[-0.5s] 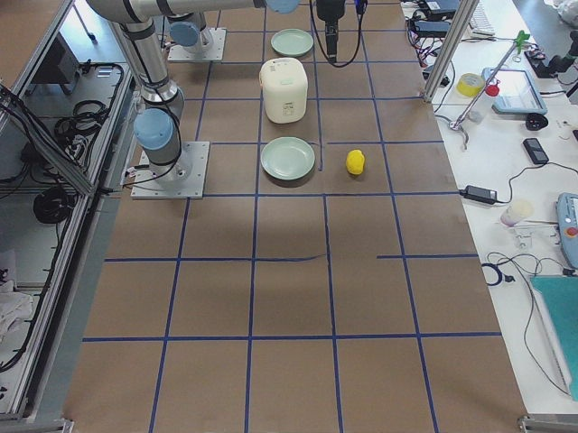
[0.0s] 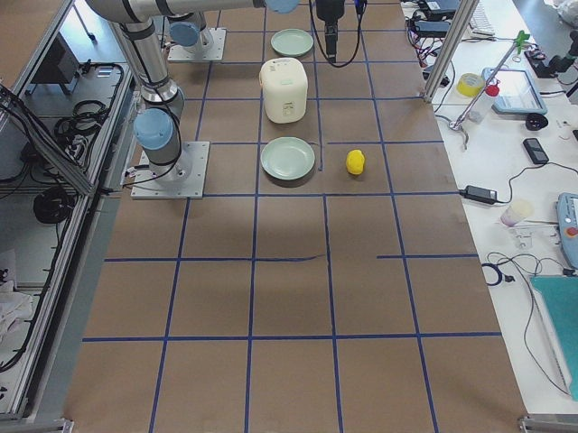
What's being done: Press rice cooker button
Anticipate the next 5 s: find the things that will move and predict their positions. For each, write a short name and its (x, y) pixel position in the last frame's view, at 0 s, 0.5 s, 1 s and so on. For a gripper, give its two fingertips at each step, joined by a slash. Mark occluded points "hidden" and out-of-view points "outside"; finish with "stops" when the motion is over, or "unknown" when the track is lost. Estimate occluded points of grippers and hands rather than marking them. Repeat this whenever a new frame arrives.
cream rice cooker: (284, 90) (284, 90) (284, 90) (284, 90) (284, 90) (284, 90) (284, 90) (284, 89) (284, 81) (283, 75) (283, 72)
robot gripper: (332, 63)/(332, 61) (329, 64)/(329, 62) (324, 65)/(324, 63) (308, 70)/(308, 68) (292, 76)/(292, 74) (282, 80)/(282, 78) (282, 81)/(282, 79) (286, 81)/(286, 79) (302, 74)/(302, 72) (318, 71)/(318, 69) (329, 74)/(329, 72)

